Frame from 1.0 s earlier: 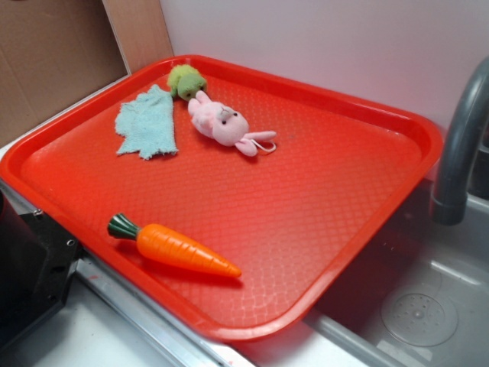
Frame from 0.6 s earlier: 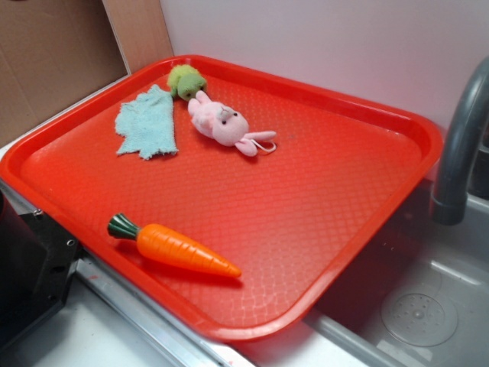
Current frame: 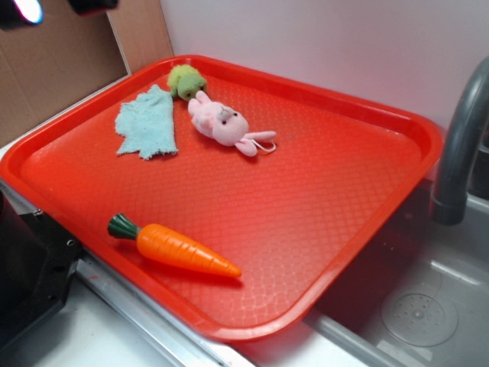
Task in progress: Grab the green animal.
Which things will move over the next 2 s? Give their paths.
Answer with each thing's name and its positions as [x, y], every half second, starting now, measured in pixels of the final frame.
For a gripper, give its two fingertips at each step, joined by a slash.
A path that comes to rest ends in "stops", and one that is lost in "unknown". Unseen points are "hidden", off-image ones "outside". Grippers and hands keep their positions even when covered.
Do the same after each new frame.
robot's right gripper: [39, 21]/[100, 6] [99, 51]/[156, 30] [143, 75]/[192, 55] [169, 86]/[214, 69] [177, 93]/[209, 81]

